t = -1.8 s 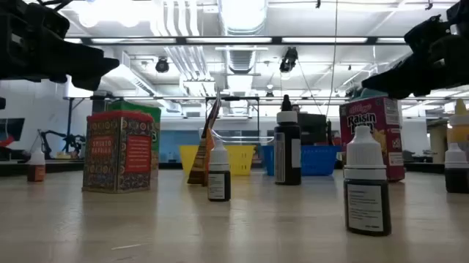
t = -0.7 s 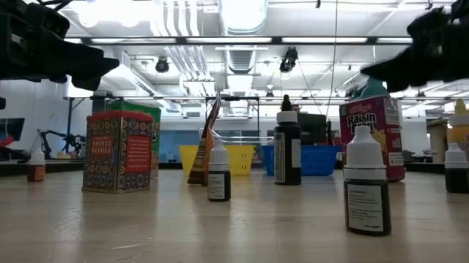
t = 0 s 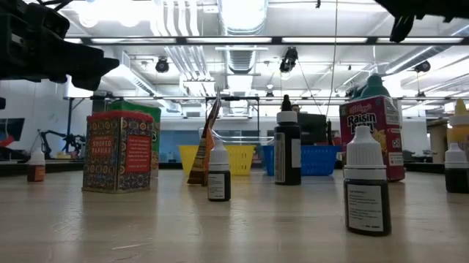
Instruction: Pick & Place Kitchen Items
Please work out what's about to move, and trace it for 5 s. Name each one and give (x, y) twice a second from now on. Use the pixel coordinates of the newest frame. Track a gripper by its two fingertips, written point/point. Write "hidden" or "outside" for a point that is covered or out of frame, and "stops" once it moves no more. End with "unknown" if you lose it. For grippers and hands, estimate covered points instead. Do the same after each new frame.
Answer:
robot's right gripper: outside (372, 36)/(374, 44) (396, 56)/(399, 64) (457, 72)/(455, 77) (463, 92)/(460, 96) (464, 106)/(461, 108) (463, 119)/(461, 121) (466, 124)/(464, 125) stops

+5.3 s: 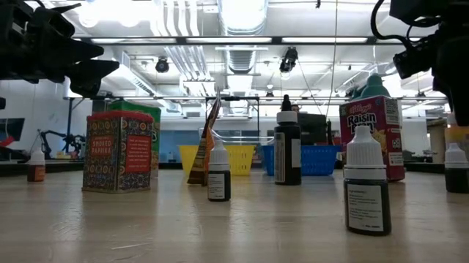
yellow squeeze bottle: (459, 143) (440, 144) (404, 131) (353, 107) (319, 105) (311, 118) (310, 130) (309, 138) (309, 142) (309, 146) (309, 148)
robot's right gripper: (465, 126)/(463, 127) (447, 127)/(446, 129) (402, 114)/(403, 116) (354, 83)/(356, 86) (313, 86)/(315, 88) (311, 107)/(313, 109) (307, 116)/(309, 117) (307, 127)/(309, 128) (309, 138)/(311, 139) (305, 137)/(308, 139) (310, 119)/(313, 122)

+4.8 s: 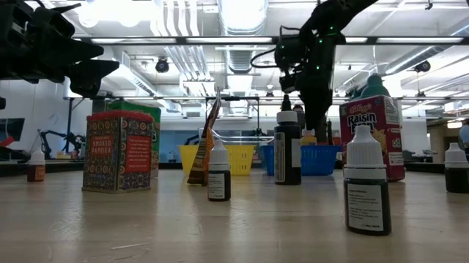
robot's right gripper: (308, 129)/(311, 131) (323, 94)/(325, 99) (349, 40)/(346, 52) (404, 38)/(402, 51) outside outside outside outside outside outside outside

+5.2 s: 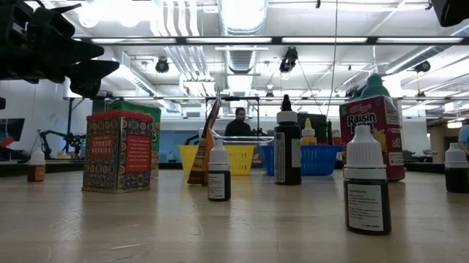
small red dropper bottle: hidden hidden hidden (378, 94) (313, 85) (302, 98) (312, 122) (316, 140) (318, 153) (318, 159) (318, 161)
robot's right gripper: outside outside outside (372, 66)/(370, 70) (307, 65)/(308, 68) (299, 84)/(301, 86) (309, 112)/(311, 113) (313, 130)/(315, 131) (316, 145)/(319, 146) (313, 146)/(316, 147) (315, 137)/(319, 138)

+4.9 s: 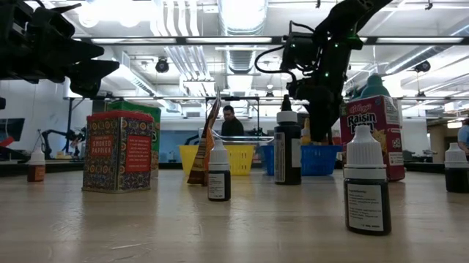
small dark green dropper bottle: (457, 169) (457, 169) (457, 169) (457, 169) (457, 169) (457, 169) (457, 169) (457, 169) (457, 169) (459, 169) (415, 131)
robot's right gripper: (313, 140)/(317, 141) (311, 109)/(314, 111) (331, 65)/(332, 70) (425, 17)/(419, 27) (461, 58)/(459, 65) (453, 109)/(453, 114) (460, 132)/(460, 136) (452, 157)/(451, 158) (456, 165)/(454, 166) (459, 164)/(457, 164) (410, 128)/(409, 131)

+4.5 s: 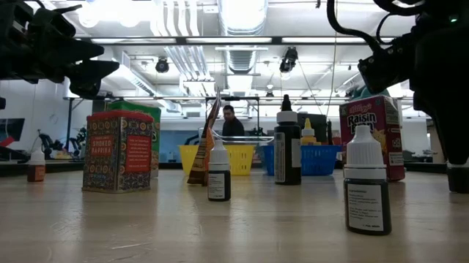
small dark green dropper bottle: (459, 169) (415, 131) (372, 94) (341, 94) (319, 100) (309, 107) (309, 126) (312, 139) (316, 152) hidden hidden
robot's right gripper: (459, 164)/(457, 164) (410, 128)/(409, 131) (367, 87)/(367, 90) (337, 89)/(338, 91) (316, 98)/(318, 99) (305, 104)/(308, 105) (307, 124)/(309, 125) (315, 140)/(318, 140) (315, 153)/(319, 153) (315, 161)/(319, 161) (312, 156)/(320, 156)

